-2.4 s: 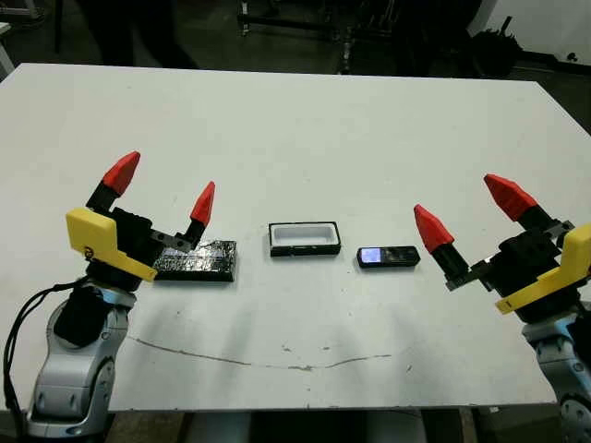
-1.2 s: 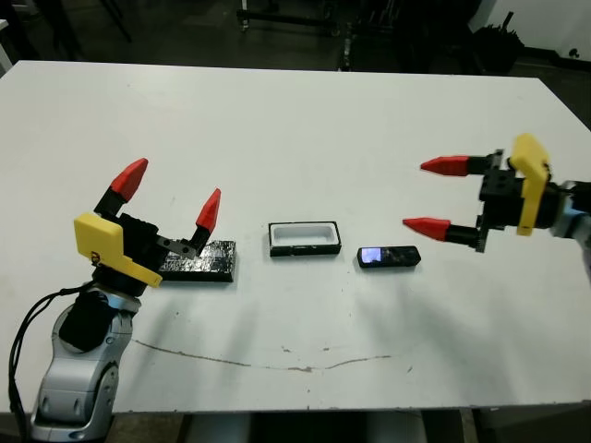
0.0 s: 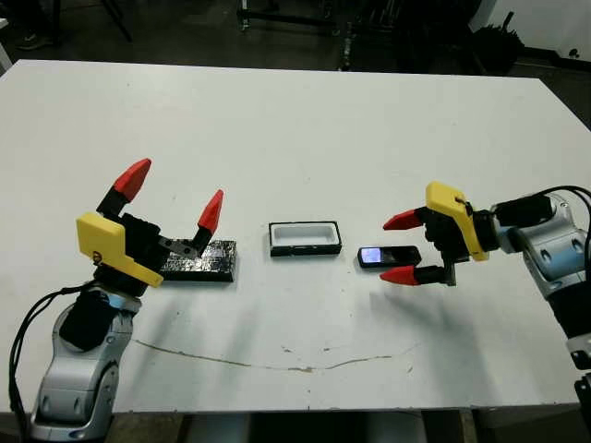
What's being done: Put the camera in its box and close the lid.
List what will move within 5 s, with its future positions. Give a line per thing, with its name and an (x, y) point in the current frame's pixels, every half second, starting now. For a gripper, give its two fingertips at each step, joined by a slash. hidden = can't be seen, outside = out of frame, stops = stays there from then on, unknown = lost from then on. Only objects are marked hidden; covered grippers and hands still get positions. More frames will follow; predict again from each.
small black camera: (389, 257) (389, 258) (389, 259) (391, 259) (357, 213) (310, 203) (300, 221) (301, 227) (302, 232) (306, 231) (305, 229)
right gripper: (380, 276)/(383, 227) (377, 273)/(380, 240) (375, 270)/(379, 247) (377, 268)/(381, 246) (343, 219)/(349, 200) (297, 210)/(302, 190) (287, 227)/(292, 208) (288, 234)/(292, 214) (290, 241)/(293, 220) stops

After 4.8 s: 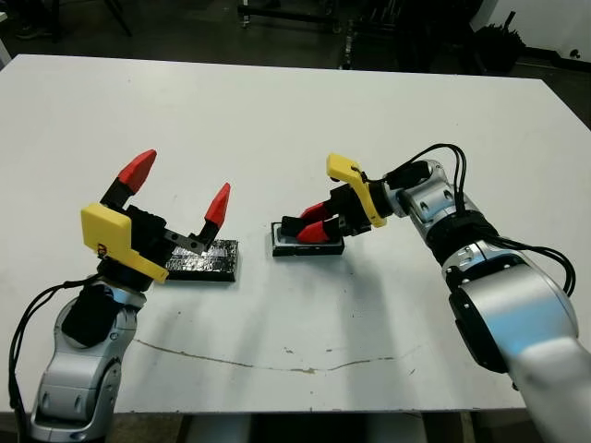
small black camera: (308, 229) (300, 229) (292, 229) (293, 228) (300, 229) (304, 231) (305, 234) stops
left gripper: (154, 150)/(228, 183) (155, 151)/(229, 183) (156, 151)/(230, 184) (156, 149)/(228, 182) (152, 147)/(225, 180) (149, 146)/(223, 179) (148, 145)/(221, 179) (148, 146)/(222, 180) (152, 149)/(225, 184) (167, 150)/(229, 195) (191, 163)/(224, 223)
right gripper: (296, 238)/(299, 218) (287, 239)/(290, 218) (278, 239)/(282, 219) (279, 238)/(283, 218) (287, 238)/(290, 218) (293, 239)/(295, 218) (295, 243)/(297, 219) (299, 253)/(300, 220) (319, 240)/(323, 195) (370, 214)/(390, 182) (413, 233)/(444, 223)

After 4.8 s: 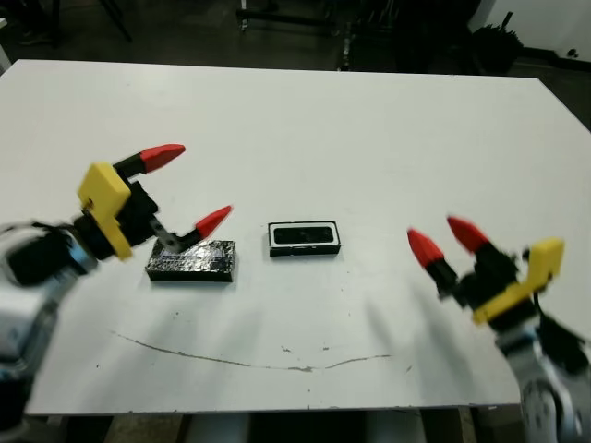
glossy black box lid: (192, 261) (192, 261) (192, 261) (192, 261) (193, 260) (194, 255) (203, 247) (226, 240) (248, 233) (262, 235) (274, 236)
left gripper: (185, 148)/(231, 207) (200, 187)/(213, 247) (213, 224)/(197, 284) (211, 228)/(196, 286) (207, 230)/(198, 280) (203, 234)/(201, 273) (211, 229)/(213, 265) (232, 222)/(236, 256) (253, 215)/(259, 247) (265, 217)/(272, 249) (278, 218)/(284, 251)
right gripper: (409, 230)/(448, 218) (418, 238)/(438, 232) (426, 246)/(430, 243) (424, 245)/(429, 243) (424, 246)/(429, 244) (424, 246)/(429, 243) (424, 246)/(428, 243) (420, 247)/(425, 244) (417, 248)/(423, 245) (415, 251)/(420, 248) (415, 254)/(420, 251)

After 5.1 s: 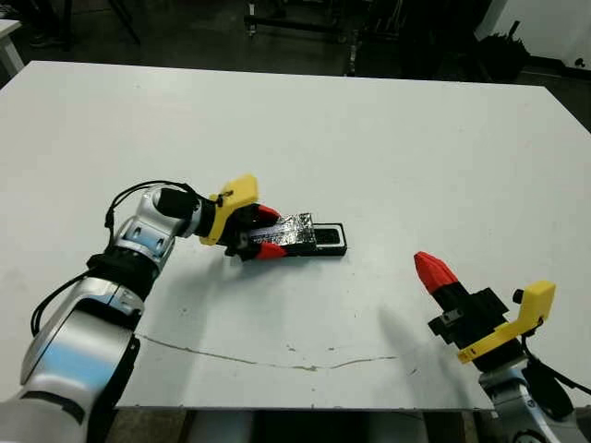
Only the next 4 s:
glossy black box lid: (276, 236) (288, 236) (305, 236) (314, 237) (315, 239) (316, 243) (312, 239) (307, 238) (307, 238)
left gripper: (281, 218)/(286, 252) (294, 218)/(301, 255) (310, 218)/(318, 255) (320, 219)/(327, 256) (321, 218)/(329, 258) (322, 213)/(331, 263) (311, 206)/(331, 248) (268, 150)/(297, 192) (211, 94)/(248, 142)
right gripper: (415, 255)/(420, 252) (416, 258)/(422, 255) (421, 256)/(427, 253) (432, 249)/(438, 247) (437, 247)/(443, 245) (436, 252)/(441, 249) (429, 253)/(435, 250) (425, 252)/(430, 248) (422, 250)/(428, 247)

